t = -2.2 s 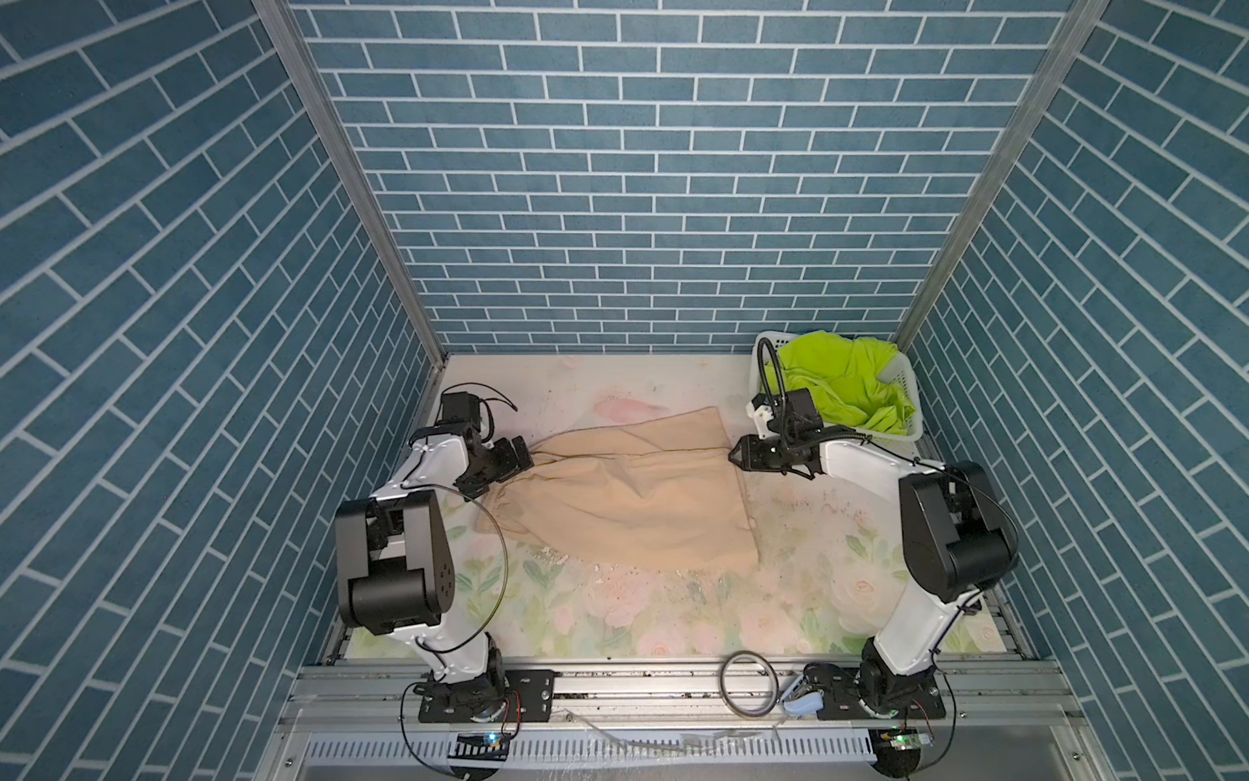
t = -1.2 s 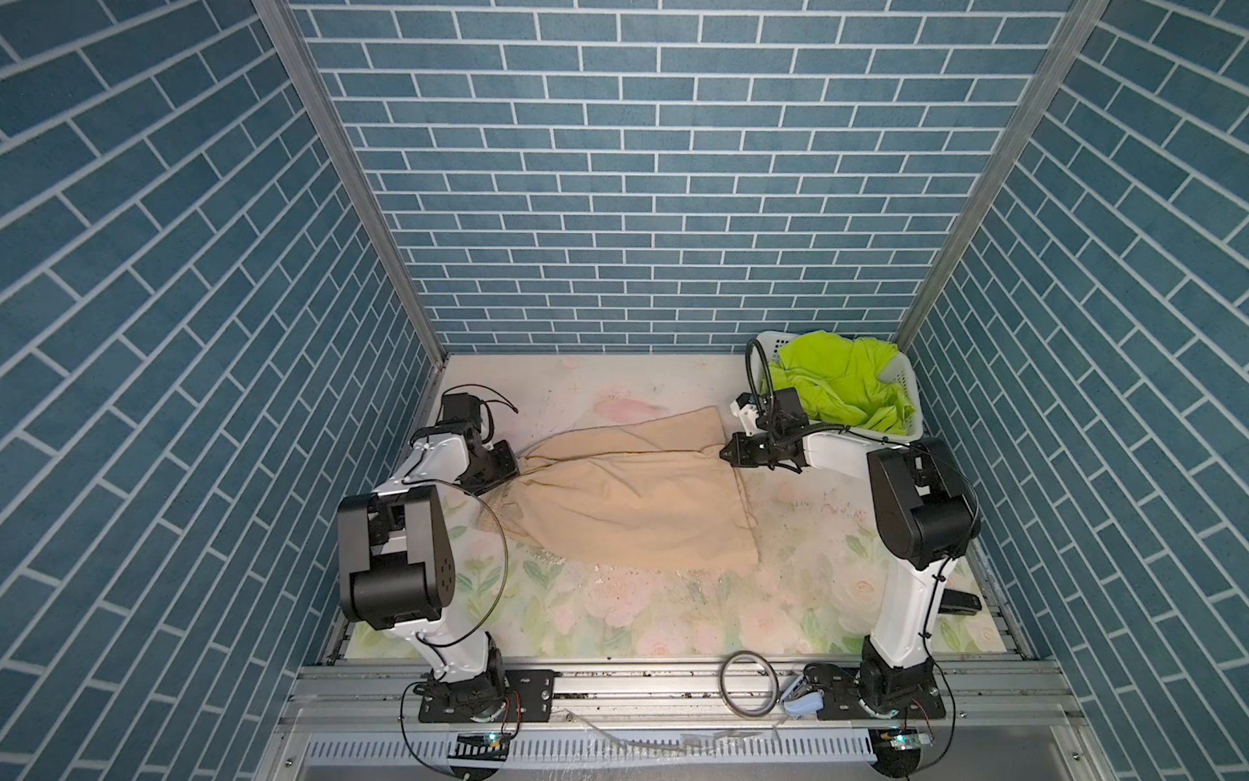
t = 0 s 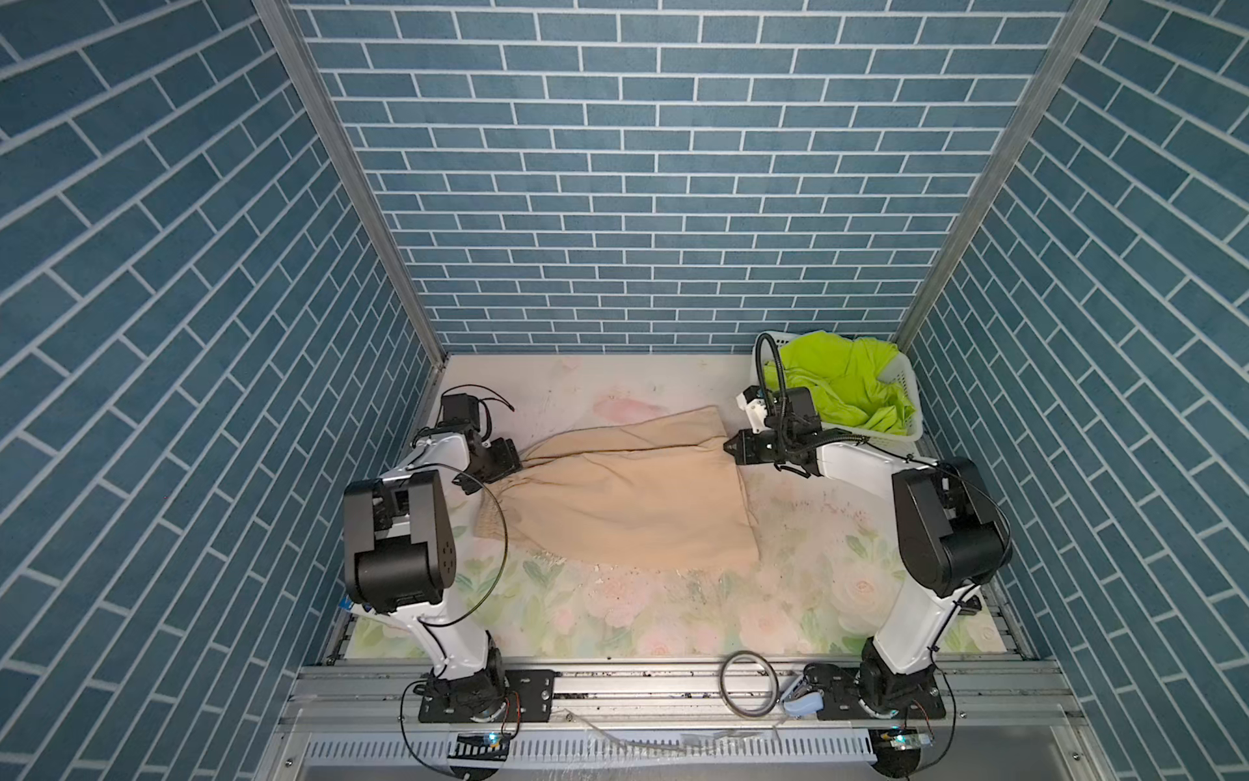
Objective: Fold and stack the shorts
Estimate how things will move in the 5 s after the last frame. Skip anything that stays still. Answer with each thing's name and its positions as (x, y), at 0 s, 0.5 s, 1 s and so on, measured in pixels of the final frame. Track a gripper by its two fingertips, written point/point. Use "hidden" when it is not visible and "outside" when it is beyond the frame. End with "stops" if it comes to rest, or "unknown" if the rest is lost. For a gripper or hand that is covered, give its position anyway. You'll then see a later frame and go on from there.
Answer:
beige shorts: (626, 492) (626, 492) (626, 492) (626, 492) (630, 483) (633, 474) (631, 462) stops
robot's left gripper: (487, 475)/(517, 460) (491, 472)/(520, 453) (496, 469)/(515, 455) (496, 469)/(497, 468) (480, 470)/(481, 470) (482, 472)/(483, 472) (483, 472)/(484, 472) (480, 472)/(481, 471) (492, 467)/(493, 466) (462, 460)/(503, 439) (513, 450)/(556, 436)
robot's right gripper: (726, 447)/(726, 447) (726, 447)/(726, 447) (726, 446)/(726, 446) (727, 443)/(727, 443) (741, 408)/(742, 408) (741, 397)/(741, 397) (732, 363)/(732, 363) (713, 373)/(713, 373) (712, 382)/(713, 382) (708, 376)/(722, 375) (699, 423)/(715, 418)

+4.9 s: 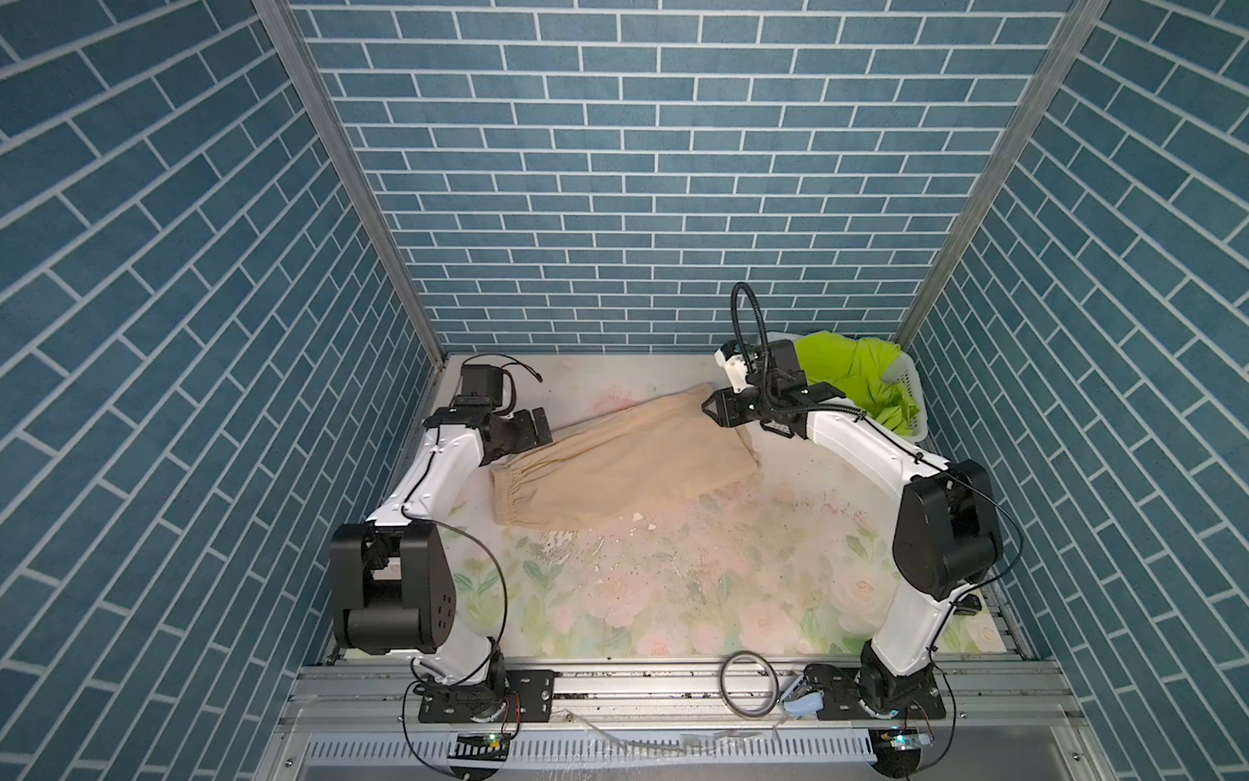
beige shorts: (630, 461) (630, 461) (652, 482) (669, 500) (669, 500) (669, 500) (669, 500) (679, 495) stops
robot's left gripper: (501, 443)/(545, 428) (529, 459)/(568, 446) (553, 466)/(593, 458) (529, 452)/(575, 442) (447, 478)/(498, 456) (428, 504)/(473, 474) (437, 514)/(478, 480) (455, 523)/(490, 486) (514, 512)/(543, 480) (543, 499)/(570, 470) (571, 507)/(590, 490)
robot's right gripper: (705, 406)/(722, 402) (702, 462)/(718, 458) (724, 496)/(742, 494) (740, 495)/(760, 490) (606, 543)/(626, 504) (555, 573)/(565, 526) (554, 547)/(560, 510) (579, 524)/(579, 524) stops

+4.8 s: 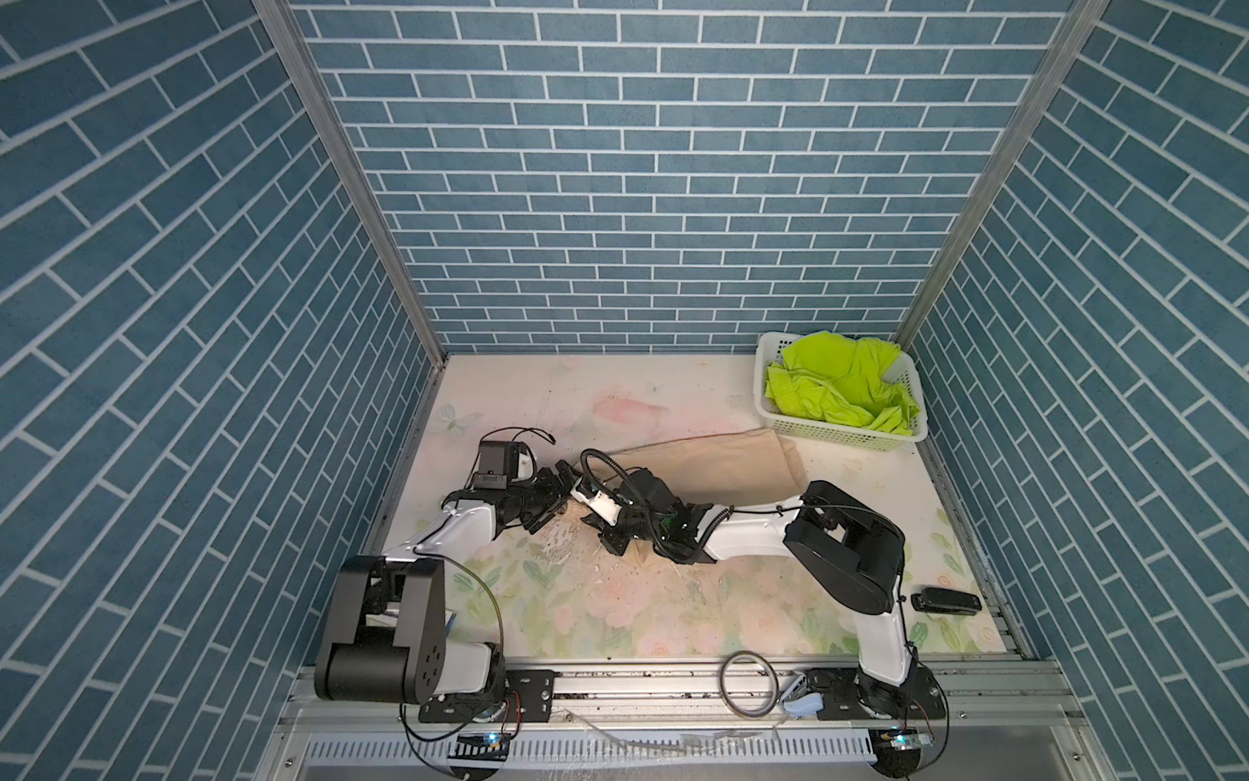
beige shorts: (687, 492) (687, 492) (644, 490) (642, 492) (641, 495) (637, 495) (629, 491) (621, 488) (622, 487) (634, 490) (646, 493)
robot's left gripper: (559, 504)/(587, 477) (578, 491)/(580, 489) (550, 462)/(554, 461) (547, 457)/(550, 456) (542, 453)/(546, 453) (538, 452)/(542, 452) (530, 439)/(534, 439) (529, 433)/(533, 433) (535, 431)/(538, 431) (581, 434)/(584, 434) (633, 441)/(637, 441)
robot's right gripper: (584, 518)/(584, 517) (581, 524)/(590, 509) (634, 507)/(634, 507) (596, 555)/(596, 554) (615, 470)/(615, 470) (594, 452)/(595, 452) (613, 479)/(614, 479) (576, 531)/(577, 530) (591, 527)/(594, 522) (689, 535)/(691, 534) (689, 534)/(689, 534)

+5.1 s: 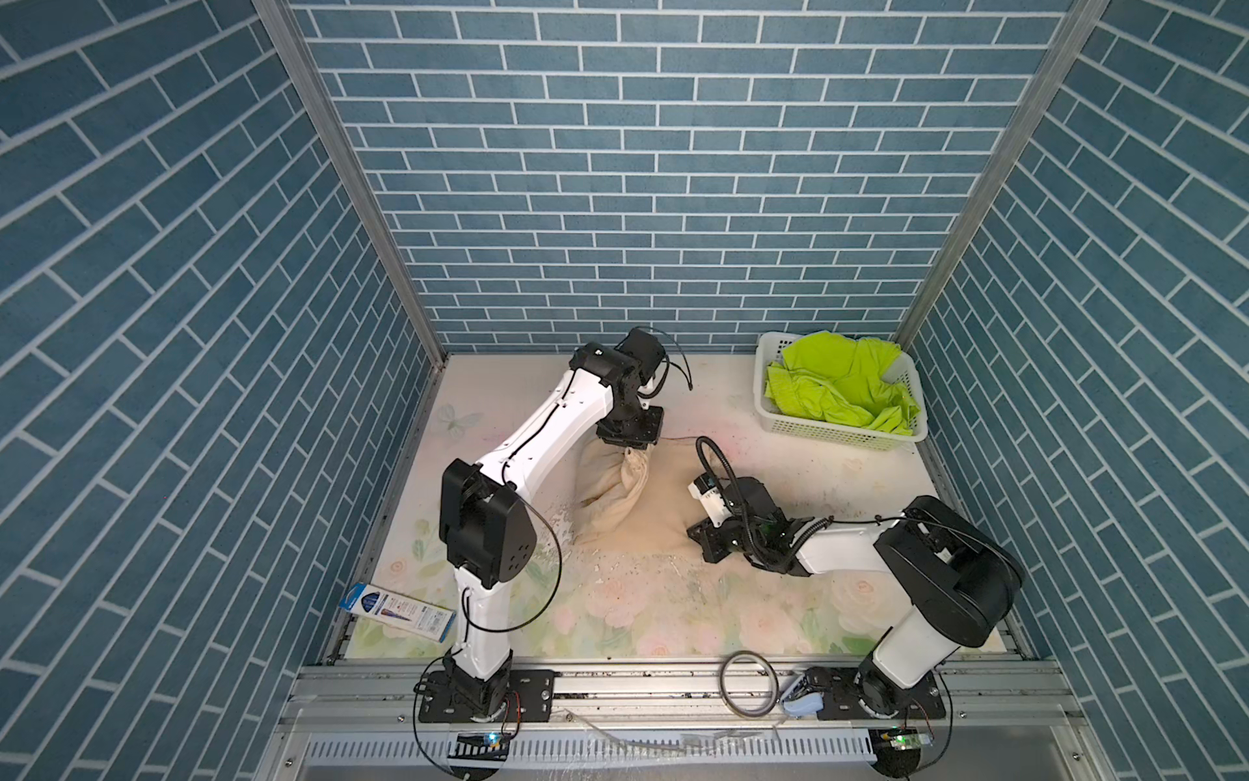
robot's left gripper: (644, 445)/(648, 445) (674, 471)/(706, 477) (609, 430)/(658, 432) (564, 508)/(610, 502) (577, 520)/(620, 514) (602, 515)/(611, 514) (582, 441)/(597, 445) (549, 465)/(596, 463) (573, 505)/(614, 491) (561, 467)/(605, 454) (596, 490)/(643, 493)
robot's right gripper: (689, 534)/(689, 534) (693, 543)/(703, 539) (707, 508)/(723, 501) (656, 465)/(667, 459) (683, 470)/(693, 468) (707, 496)/(720, 491) (718, 497)/(737, 488) (682, 441)/(702, 433) (684, 464)/(699, 459) (676, 517)/(695, 509) (742, 493)/(769, 489)

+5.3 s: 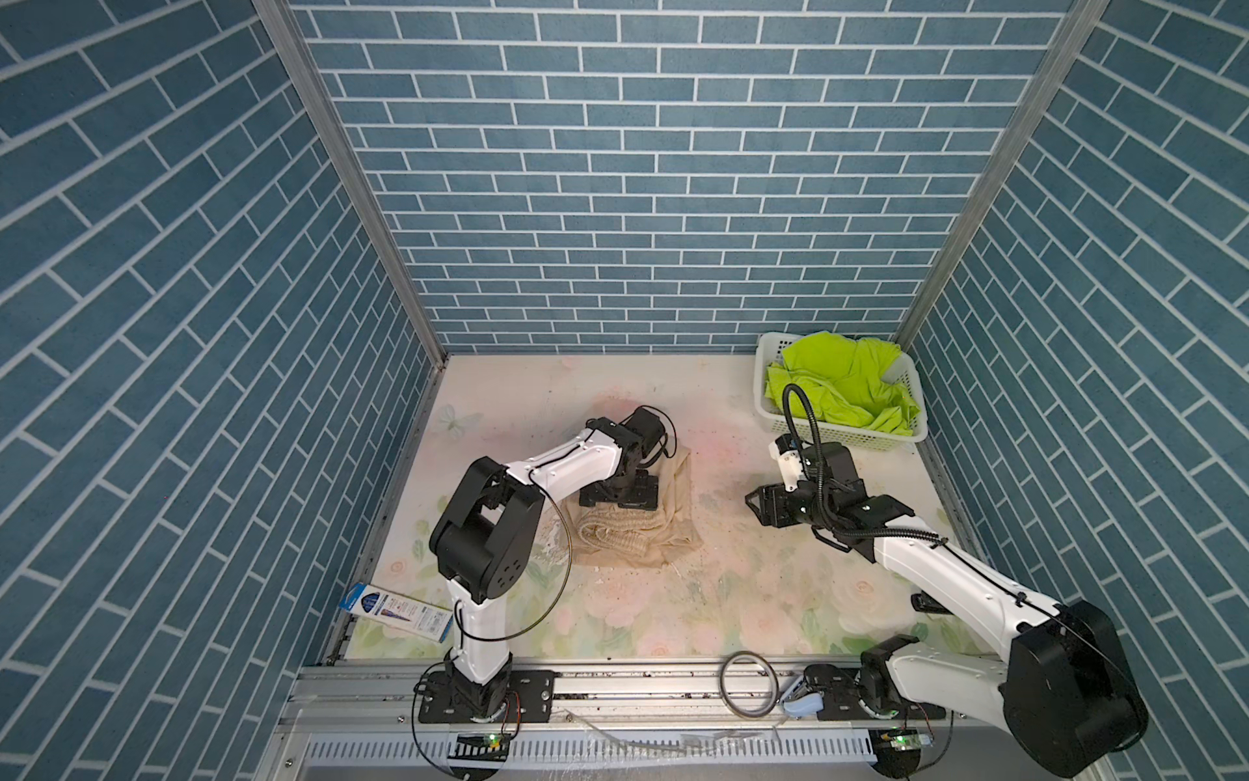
beige shorts: (630, 508) (594, 477) (552, 446) (529, 431) (522, 425) (519, 424) (517, 428) (510, 430) (500, 426) (490, 422) (490, 422)
robot's left gripper: (600, 500)/(646, 502) (586, 493)/(629, 489) (515, 431)/(557, 430) (495, 421)/(536, 418) (472, 397)/(514, 396) (497, 419)/(540, 412) (512, 446)/(553, 437) (496, 440)/(538, 438) (474, 431)/(516, 434) (451, 397)/(501, 394) (483, 421)/(534, 413)
robot's right gripper: (748, 499)/(775, 494) (747, 499)/(775, 496) (745, 485)/(772, 482) (745, 472)/(772, 470) (746, 461)/(774, 460) (745, 468)/(772, 466) (746, 470)/(774, 469) (750, 469)/(777, 469) (753, 460)/(782, 460) (785, 385)/(817, 384) (811, 386)/(843, 387)

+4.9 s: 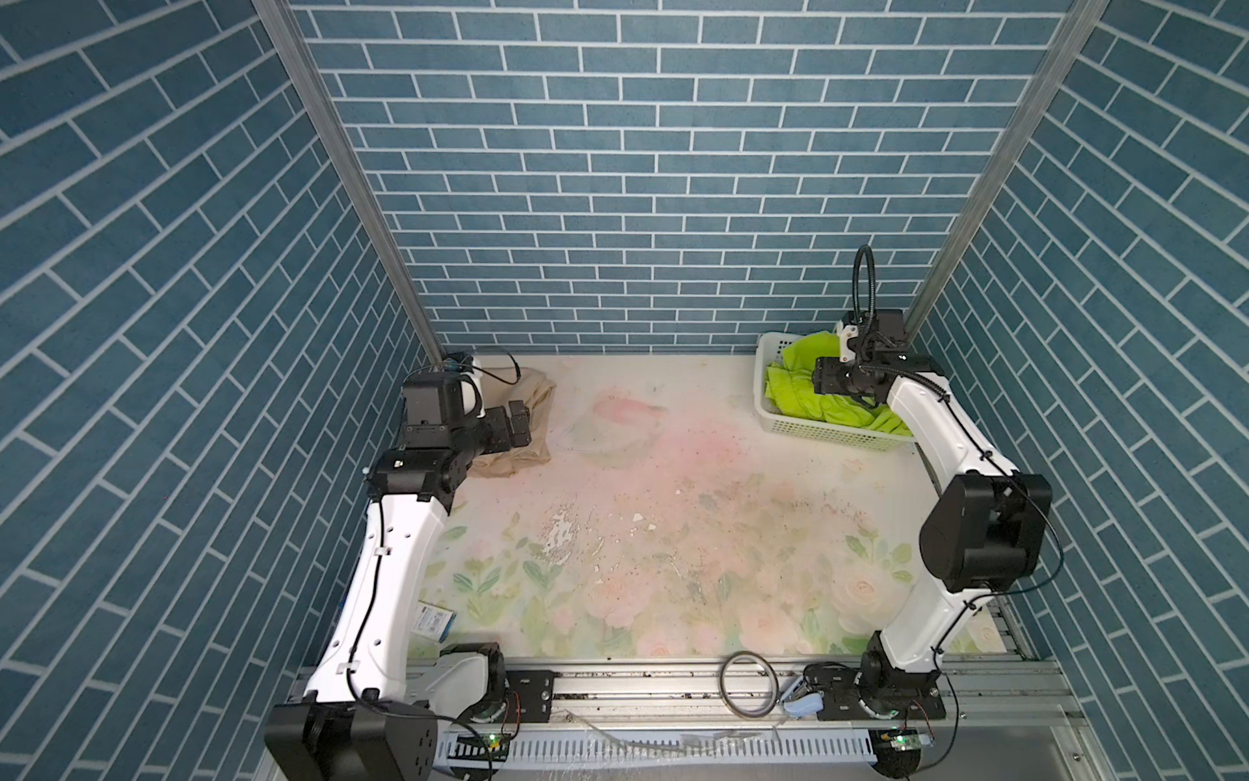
lime green shorts: (841, 383) (840, 383) (839, 383) (829, 352) (730, 340) (684, 483) (697, 489) (701, 494) (701, 496) (701, 496) (675, 521)
robot's left gripper: (474, 417)/(527, 409) (495, 439)/(544, 432) (495, 439)/(544, 432) (496, 440)/(546, 433) (492, 444)/(542, 436) (508, 451)/(558, 447) (604, 514)/(651, 528) (669, 524)/(717, 534) (688, 534)/(725, 539) (685, 521)/(687, 521) (592, 504)/(594, 505)
robot's right gripper: (812, 377)/(845, 378) (800, 398)/(829, 398) (811, 381)/(812, 381) (836, 291)/(837, 291) (778, 241)/(779, 240) (707, 374)/(708, 374) (723, 391)/(724, 392) (747, 410)/(748, 410) (750, 417)/(751, 417) (757, 433)/(758, 434) (774, 463)/(790, 461)

